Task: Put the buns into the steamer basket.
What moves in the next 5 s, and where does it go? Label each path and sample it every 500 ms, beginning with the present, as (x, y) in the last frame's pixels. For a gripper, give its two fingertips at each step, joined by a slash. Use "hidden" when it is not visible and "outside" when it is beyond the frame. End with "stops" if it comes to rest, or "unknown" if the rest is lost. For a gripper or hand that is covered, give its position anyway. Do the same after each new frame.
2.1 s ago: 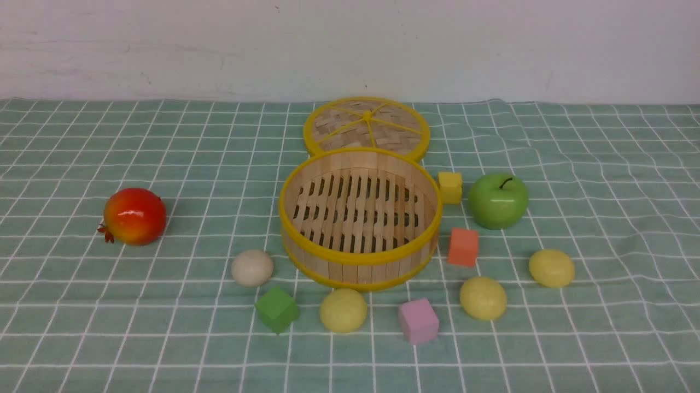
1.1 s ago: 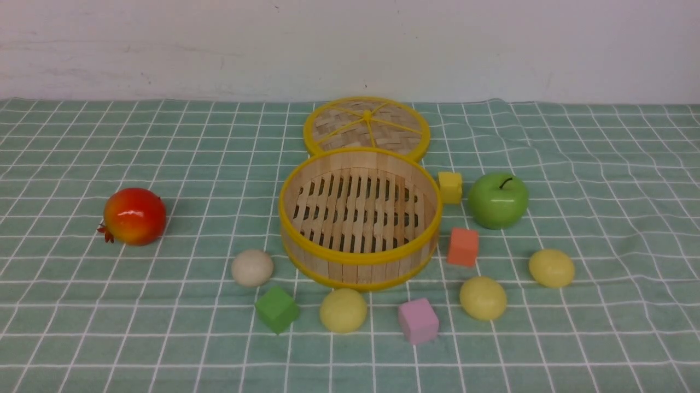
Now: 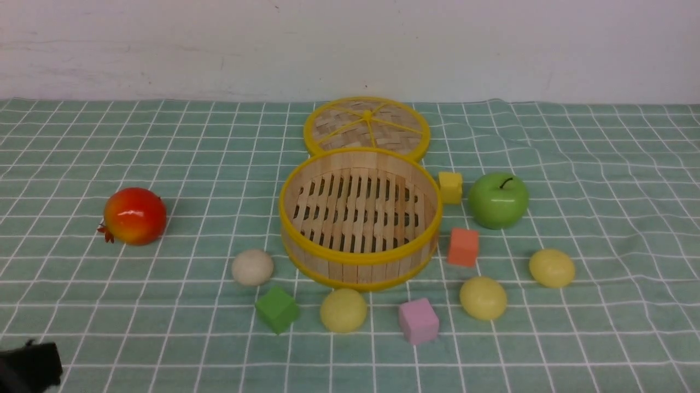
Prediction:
white bun: (252, 267) (252, 267) (252, 267) (252, 267) (252, 267) (252, 267) (252, 267) (252, 267) (277, 197) (313, 199) hidden
robot's left gripper: (44, 360)/(47, 359) (169, 297)/(169, 297) (229, 253)/(229, 253) (243, 245)/(259, 249) (241, 262)/(259, 268) (247, 259)/(248, 260) (239, 242)/(254, 247) (245, 256)/(259, 261) (260, 196)/(261, 196) (330, 189)/(331, 189) (303, 189)/(324, 197)

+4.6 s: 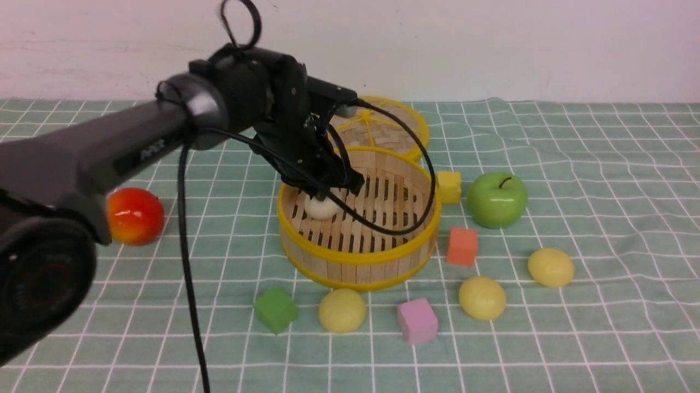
yellow bun: (343, 311) (343, 311) (343, 311) (343, 312) (343, 314) (355, 269) (367, 214) (349, 233) stops
robot's left gripper: (323, 192)/(325, 192) (296, 177)/(326, 187) (319, 286)/(321, 287) (332, 296)/(355, 306) (335, 305)/(355, 314) (350, 301)/(350, 301) (362, 192)/(362, 192) (351, 225)/(354, 227) (324, 167)/(365, 180) (221, 223)/(221, 223) (182, 316)/(182, 316)

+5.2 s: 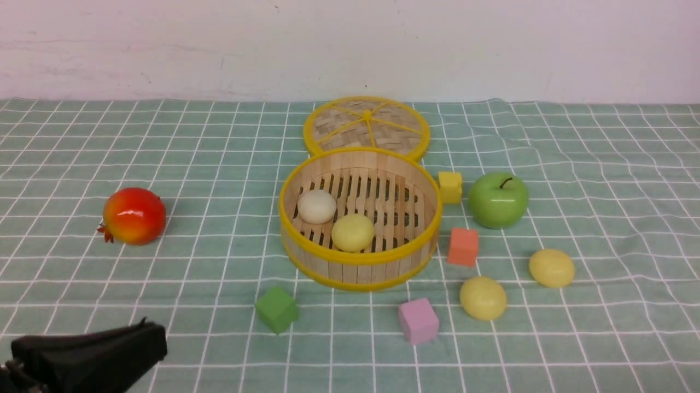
yellow bun: (482, 298) (482, 298) (482, 298) (482, 298) (482, 298) (437, 252) (380, 194) (361, 185) stops
robot's left gripper: (158, 339)/(158, 339) (163, 373)/(163, 373) (162, 373)/(163, 373) stops
robot's right gripper: outside outside (513, 285)/(533, 278) (473, 289)/(492, 283) (466, 290)/(489, 282) (475, 223)/(477, 222) (376, 171)/(378, 170) (351, 178)/(374, 170) (520, 149)/(548, 141) (555, 258)/(579, 259) (541, 258)/(568, 257)

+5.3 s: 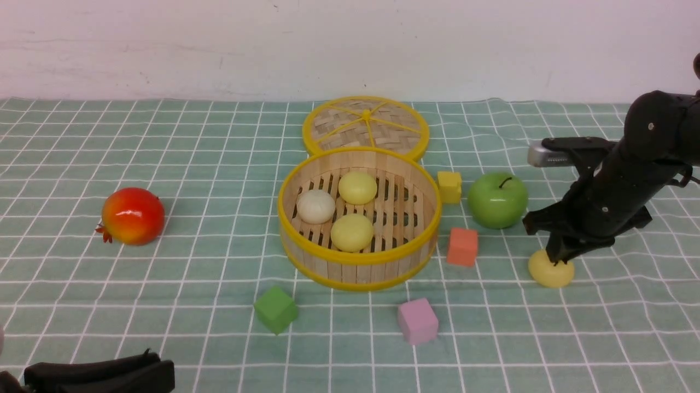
yellow bun: (551, 267) (551, 267) (552, 268) (525, 258) (456, 227) (400, 204) stops
robot's right gripper: (549, 254)/(558, 254) (544, 253)/(562, 252) (538, 253)/(559, 252) (549, 242)/(551, 242) (435, 145)/(437, 145) (391, 193)/(405, 191) (416, 141)/(452, 132) (629, 255)/(629, 254) outside outside outside

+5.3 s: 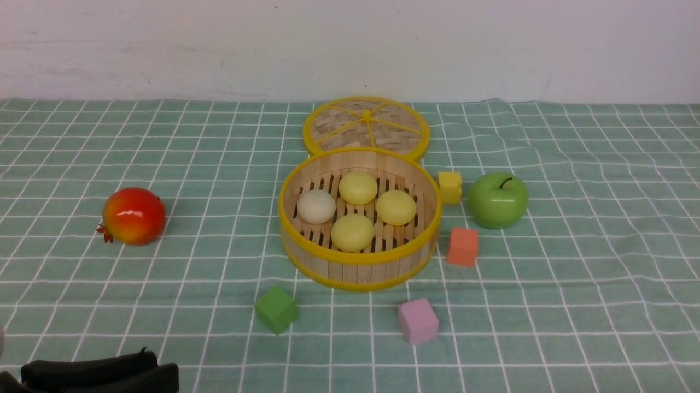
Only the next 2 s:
robot's left gripper: (153, 368)/(173, 379) (125, 320)/(147, 331) outside outside outside

